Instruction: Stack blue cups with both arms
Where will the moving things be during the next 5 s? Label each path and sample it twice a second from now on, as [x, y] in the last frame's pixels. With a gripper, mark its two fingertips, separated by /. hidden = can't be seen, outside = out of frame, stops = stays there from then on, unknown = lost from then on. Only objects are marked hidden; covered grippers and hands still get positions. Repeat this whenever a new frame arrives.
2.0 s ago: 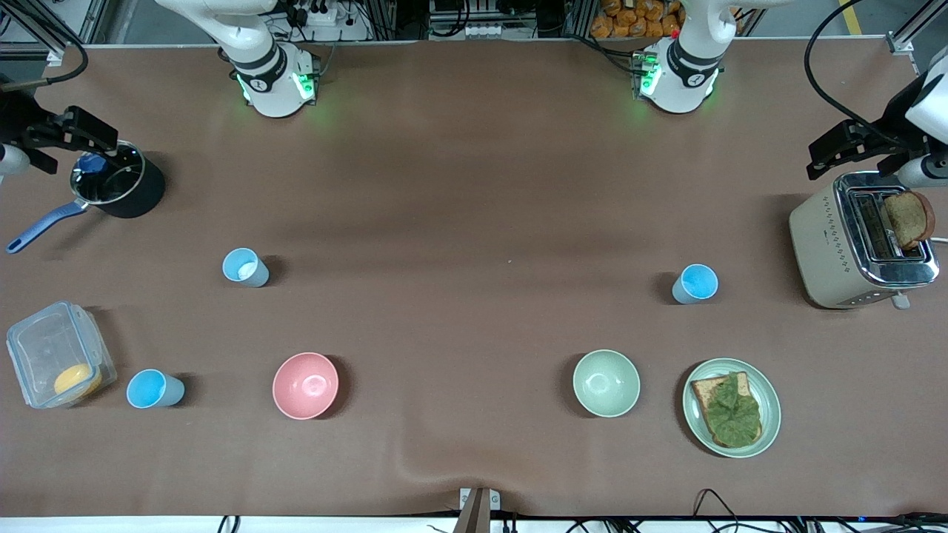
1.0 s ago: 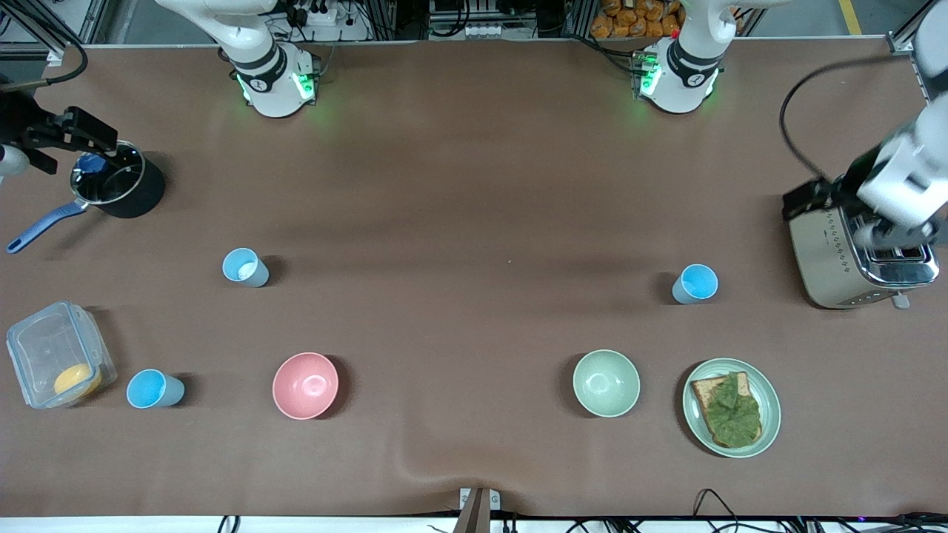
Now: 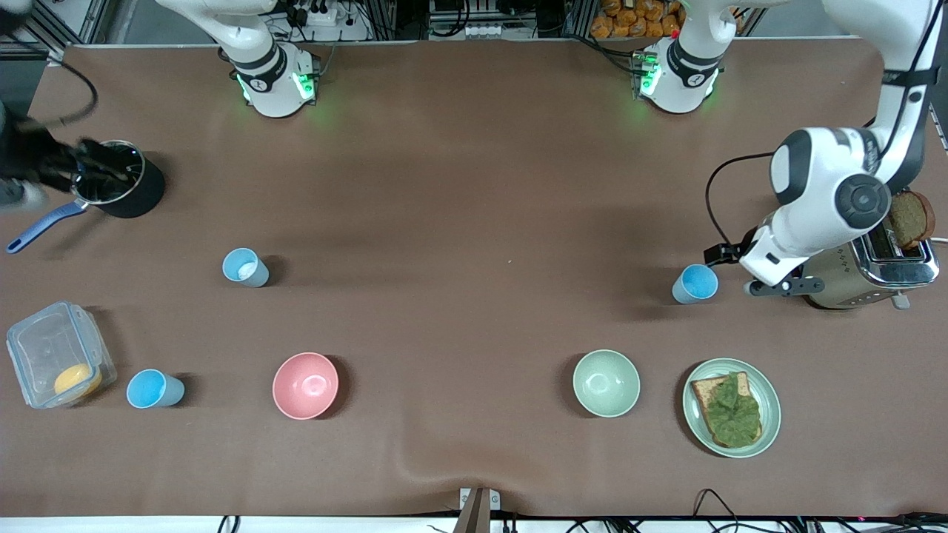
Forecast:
pale blue cup: [246, 268] [246, 268] [246, 268] [246, 268] [246, 268] [246, 268] [247, 268] [256, 268] [284, 269] [387, 251] [438, 247]
blue cup: [695, 284] [695, 284] [695, 284] [693, 279] [688, 279] [686, 267] [690, 260] [686, 255] [686, 249] [655, 246] [607, 245]
robot's left gripper: [711, 264]/[753, 261] [698, 276]/[737, 273] [699, 278]/[721, 276] [706, 279]/[709, 279] [702, 282]/[703, 282] [703, 268]/[705, 268] [706, 261]/[708, 261] [703, 255]/[705, 255] [706, 250]/[708, 250] [674, 245]/[677, 245] [618, 240]/[620, 239]
robot's right gripper: [72, 186]/[130, 181] [130, 234]/[181, 227] [197, 259]/[242, 251] [221, 259]/[261, 253] [196, 266]/[237, 260] [195, 269]/[235, 262] [208, 273]/[239, 268] [238, 272]/[241, 272] [267, 275]/[268, 274] [369, 256]/[370, 256] [451, 244]/[452, 244]

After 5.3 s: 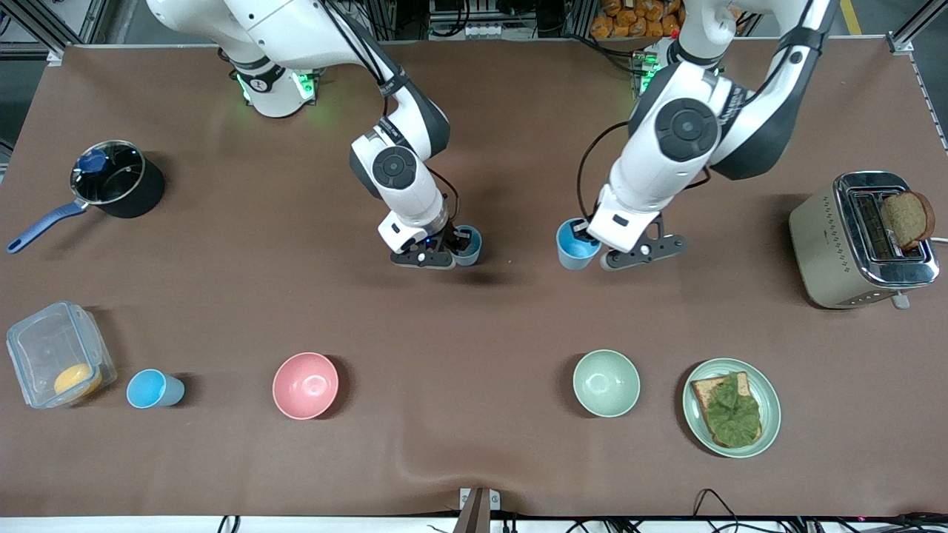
blue cup: [578, 244] [539, 242] [500, 239] [467, 237] stops
robot's left gripper: [593, 241]/[595, 240] [553, 237]/[555, 236] [520, 234]/[521, 233] [479, 229]/[480, 228] [472, 230]/[474, 229] [469, 235]/[479, 229] [479, 256]/[517, 237] [622, 275]/[666, 253] [722, 251]/[779, 241] [757, 212]/[820, 206] [771, 203]/[836, 202]
robot's right gripper: [442, 252]/[455, 252] [414, 249]/[442, 253] [337, 256]/[382, 261] [203, 252]/[251, 258] [84, 218]/[137, 213] [27, 179]/[91, 175] [16, 175]/[82, 171] [13, 174]/[79, 171] [22, 178]/[88, 173] stops

